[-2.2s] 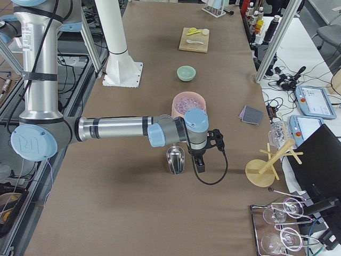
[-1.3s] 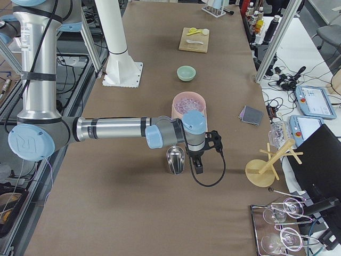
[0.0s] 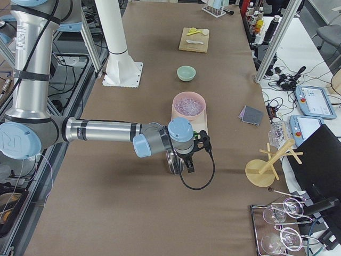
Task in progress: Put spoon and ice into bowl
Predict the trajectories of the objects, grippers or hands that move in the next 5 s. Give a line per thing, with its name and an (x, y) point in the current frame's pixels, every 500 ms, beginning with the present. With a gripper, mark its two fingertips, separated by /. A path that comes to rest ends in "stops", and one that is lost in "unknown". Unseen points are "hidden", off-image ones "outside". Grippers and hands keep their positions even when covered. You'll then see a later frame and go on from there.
clear ice cube: (188, 108) hidden hidden hidden (188, 108) (188, 108) (188, 108) (188, 107) (189, 102) (187, 85) (184, 72)
left gripper: (191, 172)/(190, 169) (195, 155)/(193, 151) (197, 137)/(196, 134) (190, 121)/(190, 117) (186, 110)/(186, 107) (187, 110)/(187, 107) (188, 109)/(188, 107) (188, 108)/(188, 106) (189, 103)/(189, 101) (187, 86)/(187, 84) (184, 72)/(184, 71)

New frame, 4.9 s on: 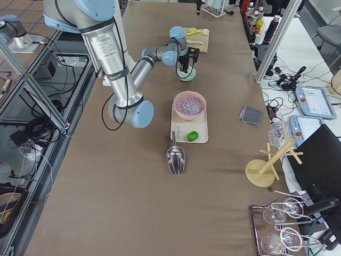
white spoon: (194, 42) (194, 42) (194, 42) (194, 42) (194, 42) (196, 47) (194, 55) (191, 62) (190, 66) (190, 70) (189, 73)
left gripper: (185, 73)/(185, 71) (183, 72)/(183, 71) (182, 73)/(182, 71) (183, 74)/(183, 72) (183, 75)/(183, 73) (183, 83)/(182, 81) (186, 96)/(186, 94) (191, 111)/(191, 108) (197, 123)/(197, 120) (202, 136)/(202, 133) (208, 150)/(208, 147)
right gripper: (198, 15)/(198, 13) (197, 30)/(197, 28) (197, 38)/(197, 35) (196, 41)/(196, 38) (195, 43)/(195, 41) (196, 48)/(196, 46) (193, 56)/(193, 54) (192, 58)/(192, 55) (198, 45)/(198, 43) (204, 33)/(204, 31) outside

